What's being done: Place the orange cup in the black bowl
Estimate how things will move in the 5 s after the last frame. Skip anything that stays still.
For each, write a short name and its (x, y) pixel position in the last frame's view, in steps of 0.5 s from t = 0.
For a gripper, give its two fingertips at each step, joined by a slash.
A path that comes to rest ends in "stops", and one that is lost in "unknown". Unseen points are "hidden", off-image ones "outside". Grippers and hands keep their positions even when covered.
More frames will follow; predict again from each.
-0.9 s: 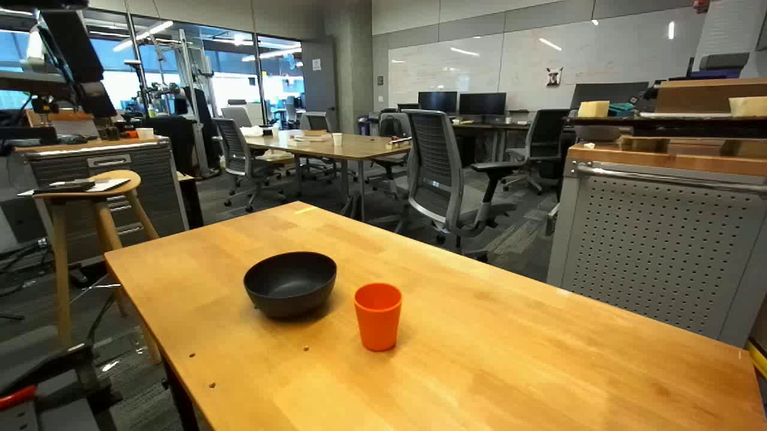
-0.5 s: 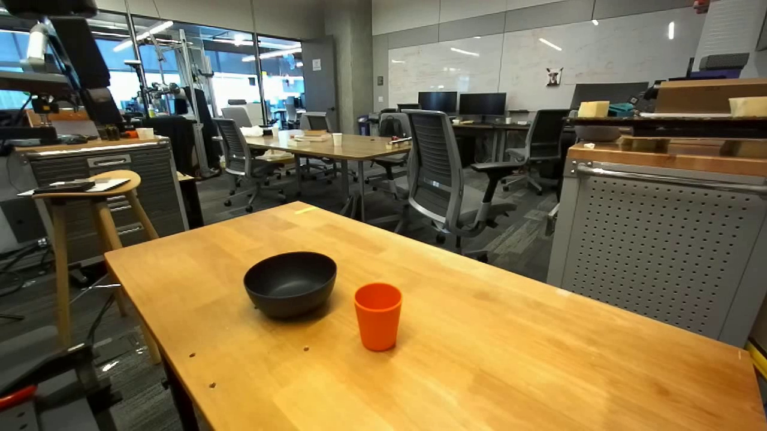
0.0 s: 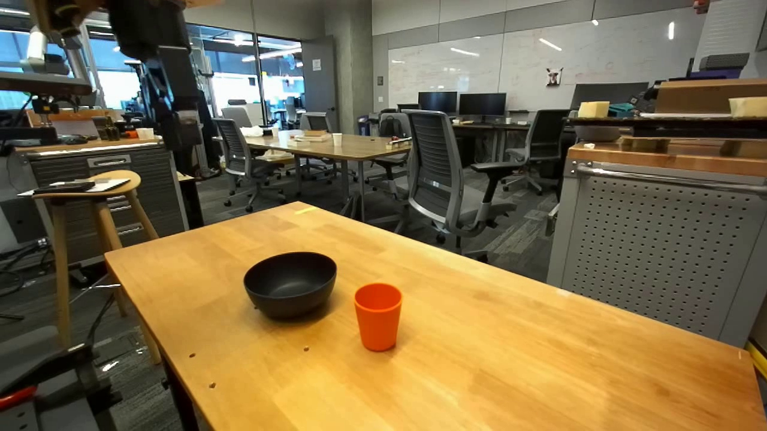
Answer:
gripper: (192, 144)/(176, 150) (270, 192)/(245, 190) (302, 219)/(278, 212) (337, 247)/(317, 233) (364, 272)/(344, 255) (383, 288)/(365, 270) (373, 303)/(366, 293) (375, 299)/(374, 296) (375, 299)/(373, 295) (378, 306)/(377, 302) (380, 313)/(379, 308)

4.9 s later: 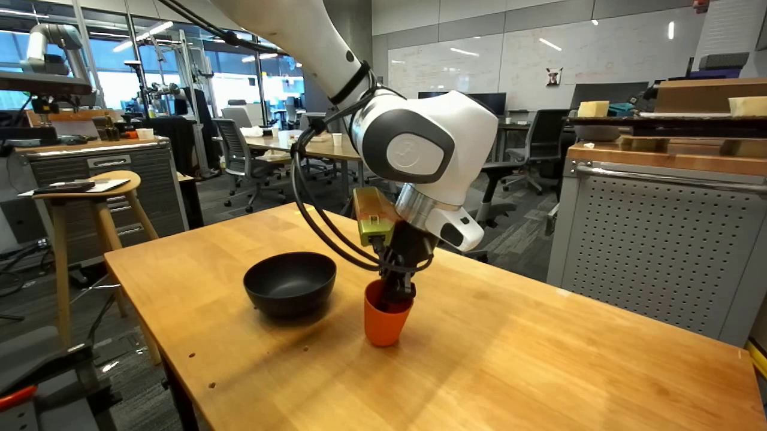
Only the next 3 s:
orange cup: (387, 311) (366, 287) (344, 263) (323, 261) (302, 273) (285, 283) (283, 283)
gripper: (380, 314)/(379, 309) (373, 285)/(373, 281) (346, 247)/(345, 245) (303, 231)/(303, 230) (274, 264)/(273, 263) (284, 268)/(283, 265) (295, 254)/(285, 243)

